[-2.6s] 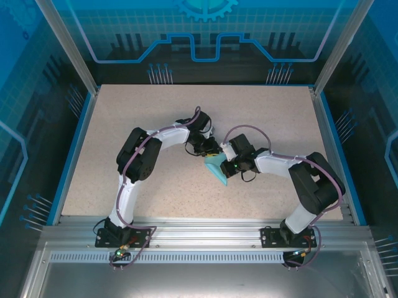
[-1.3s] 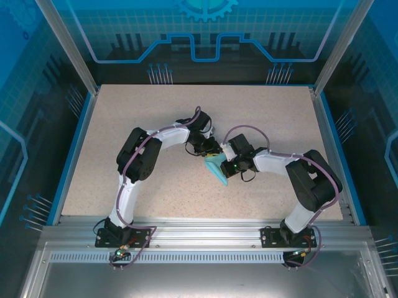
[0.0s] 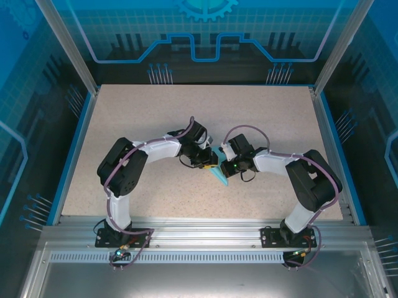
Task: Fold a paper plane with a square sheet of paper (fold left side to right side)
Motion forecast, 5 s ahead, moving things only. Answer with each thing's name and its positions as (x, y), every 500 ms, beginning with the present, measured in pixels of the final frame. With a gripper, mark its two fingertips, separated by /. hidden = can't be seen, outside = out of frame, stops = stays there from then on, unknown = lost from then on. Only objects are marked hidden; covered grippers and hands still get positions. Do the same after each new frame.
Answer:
robot's left gripper: (213, 166)/(217, 165) (212, 170)/(216, 169) (212, 171)/(215, 170) (212, 171)/(215, 170) (212, 171)/(215, 170) (212, 171)/(215, 170) (212, 171)/(215, 170) (212, 171)/(215, 170) (210, 169)/(215, 168) (218, 178)/(220, 178) (220, 180)/(221, 179)
robot's right gripper: (223, 169)/(223, 169) (223, 169)/(223, 169) (224, 166)/(227, 165) (218, 175)/(222, 174) (219, 181)/(222, 181) (220, 183)/(223, 183) (228, 192)/(231, 192) (223, 180)/(224, 180) (225, 183)/(226, 183) stops

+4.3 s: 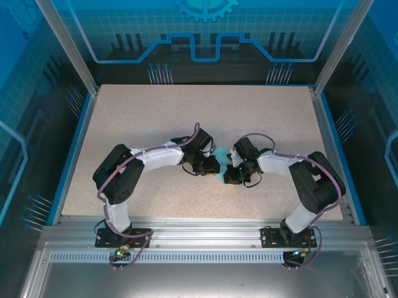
robot's left gripper: (215, 174)/(218, 173) (219, 178)/(221, 178) (220, 179)/(221, 179) (219, 178)/(220, 177) (207, 167)/(208, 166) (193, 159)/(195, 159) (214, 167)/(216, 167) (215, 168)/(217, 167) (215, 168)/(217, 167) (215, 168)/(216, 167) (214, 166)/(219, 166)
robot's right gripper: (225, 182)/(225, 182) (225, 182)/(225, 182) (226, 182)/(226, 182) (226, 182)/(226, 182) (225, 181)/(225, 181) (226, 181)/(226, 181) (226, 182)/(226, 182) (228, 181)/(228, 181) (221, 179)/(221, 179) (226, 183)/(226, 183) (235, 184)/(237, 185)

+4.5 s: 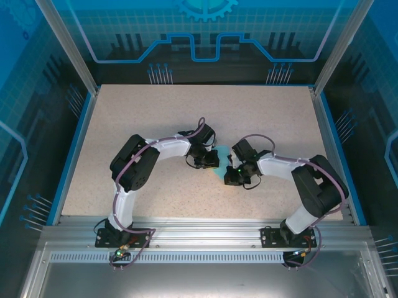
robot's left gripper: (215, 168)/(216, 167) (214, 166)/(219, 165) (197, 159)/(209, 157) (197, 166)/(208, 162) (204, 165)/(215, 162) (212, 162)/(214, 162) (214, 160)/(215, 160) (215, 160)/(217, 159) (213, 161)/(217, 159) (204, 152)/(215, 148) (200, 157)/(205, 154)
robot's right gripper: (226, 184)/(226, 184) (235, 184)/(238, 184) (222, 165)/(229, 165) (223, 164)/(225, 164) (226, 164)/(226, 164) (227, 164)/(231, 163) (222, 176)/(229, 172) (221, 178)/(227, 174) (223, 177)/(226, 175) stops

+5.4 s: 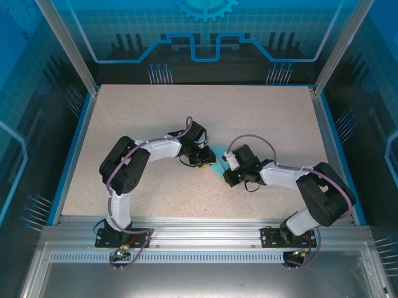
robot's left gripper: (211, 164)/(214, 163) (213, 163)/(218, 161) (213, 163)/(218, 161) (214, 163)/(218, 161) (214, 163)/(218, 161) (214, 163)/(218, 161) (214, 163)/(218, 161) (214, 163)/(218, 161) (214, 163)/(218, 161) (214, 163)/(218, 161) (215, 159)/(220, 157)
robot's right gripper: (226, 177)/(227, 176) (226, 177)/(227, 176) (225, 170)/(230, 169) (221, 167)/(224, 167) (224, 166)/(224, 166) stops

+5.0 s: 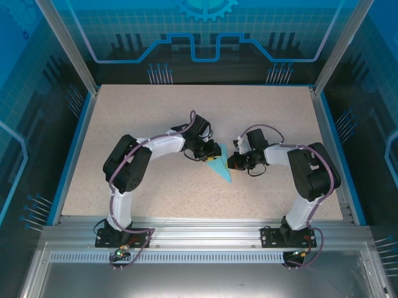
robot's right gripper: (227, 166)/(227, 166) (227, 166)/(227, 166) (227, 166)/(228, 166) (226, 165)/(230, 166) (224, 173)/(227, 174) (227, 177)/(230, 177) (233, 186)/(235, 186) (225, 173)/(227, 173) (225, 176)/(227, 176) (231, 185)/(232, 185) (229, 179)/(230, 179)

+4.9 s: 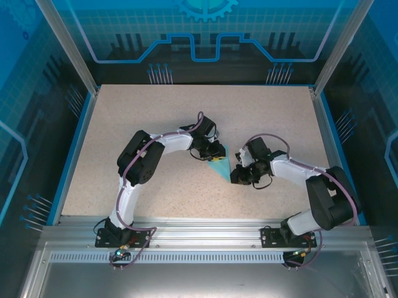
robot's left gripper: (220, 159)/(223, 157) (220, 159)/(224, 157) (216, 156)/(222, 154) (223, 165)/(228, 163) (225, 167)/(229, 165) (224, 166)/(228, 164) (217, 157)/(221, 155) (211, 150)/(216, 148) (206, 142)/(211, 140) (196, 135)/(201, 133) (220, 154)/(225, 153)

